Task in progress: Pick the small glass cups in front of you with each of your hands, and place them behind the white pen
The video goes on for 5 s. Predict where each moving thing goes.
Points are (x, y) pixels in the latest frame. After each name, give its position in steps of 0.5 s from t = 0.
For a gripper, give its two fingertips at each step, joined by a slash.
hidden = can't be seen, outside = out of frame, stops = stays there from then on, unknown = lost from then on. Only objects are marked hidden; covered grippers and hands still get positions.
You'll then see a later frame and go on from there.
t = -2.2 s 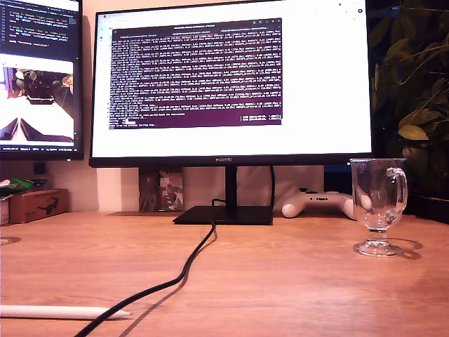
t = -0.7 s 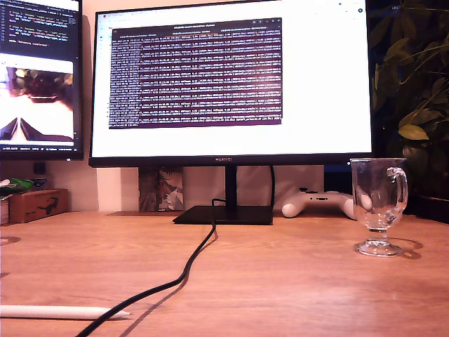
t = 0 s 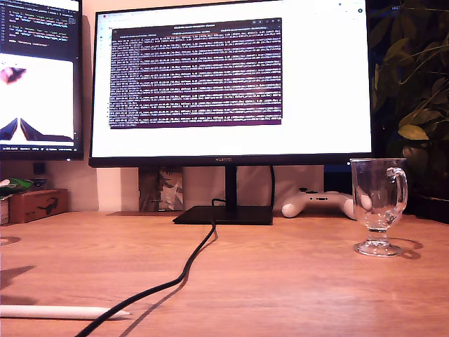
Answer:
clear glass cup with handle: (379, 204) (379, 204) (377, 203) (376, 203) (371, 203) (366, 203) (364, 202) (362, 202) (361, 202) (359, 201) (354, 200)
right gripper: outside outside outside (386, 181)/(407, 180) (384, 181)/(402, 179) (382, 181)/(396, 178) (380, 180)/(395, 177) (378, 179)/(393, 176) (375, 178)/(391, 175) (373, 177)/(389, 174) (369, 175)/(384, 172)

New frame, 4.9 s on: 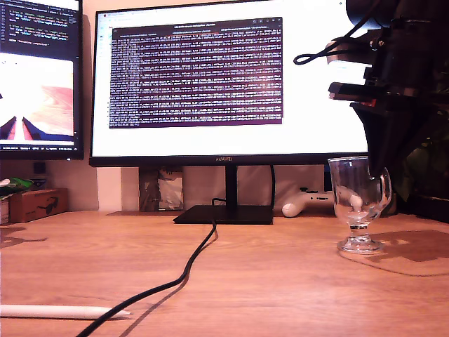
clear glass cup with handle: (359, 201) (335, 199) (274, 167) (229, 151) (210, 146) (199, 142) (187, 139) (188, 139) (188, 139) (186, 139) (176, 141)
clear glass cup with handle: hidden (12, 174) (34, 176) (28, 173) (23, 184) (19, 199) (14, 213) (12, 218) (15, 219) (15, 226) (16, 228)
left gripper: outside outside (15, 146)/(21, 142) (5, 137)/(11, 132) outside outside outside outside outside outside (2, 173)/(9, 170)
right gripper: (373, 177)/(389, 174) (350, 167)/(363, 164) (290, 129)/(300, 129) (245, 114)/(258, 113) (227, 108)/(241, 107) (216, 104)/(232, 103) (205, 100)/(222, 100) (205, 101)/(223, 101) (205, 101)/(223, 101) (204, 100)/(221, 100) (195, 100)/(212, 100)

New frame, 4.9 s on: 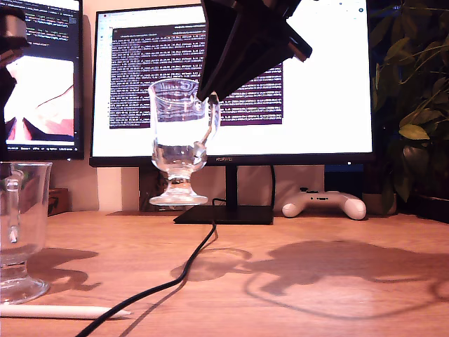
clear glass cup with handle: (182, 140) (153, 144) (129, 158) (111, 185) (106, 208) (115, 213) (114, 202) (113, 215) (113, 220) (110, 223) (111, 228)
left gripper: (1, 178)/(8, 176) (4, 154)/(12, 146) (6, 139)/(14, 128) outside outside outside outside outside outside outside outside
right gripper: (200, 100)/(217, 100) (173, 99)/(191, 99) (148, 108)/(168, 108) (128, 132)/(146, 131) (123, 153)/(139, 153) (133, 162)/(148, 161) (133, 155)/(151, 154) (134, 167)/(151, 166) (135, 172)/(153, 170) (133, 178)/(151, 176) (128, 185)/(161, 185)

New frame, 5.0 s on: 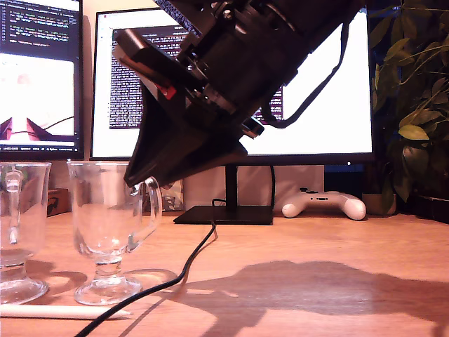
right gripper: (128, 185)/(161, 185) (195, 164)/(212, 162) (272, 153)/(276, 150) (365, 176)/(370, 173) outside outside outside outside outside outside outside

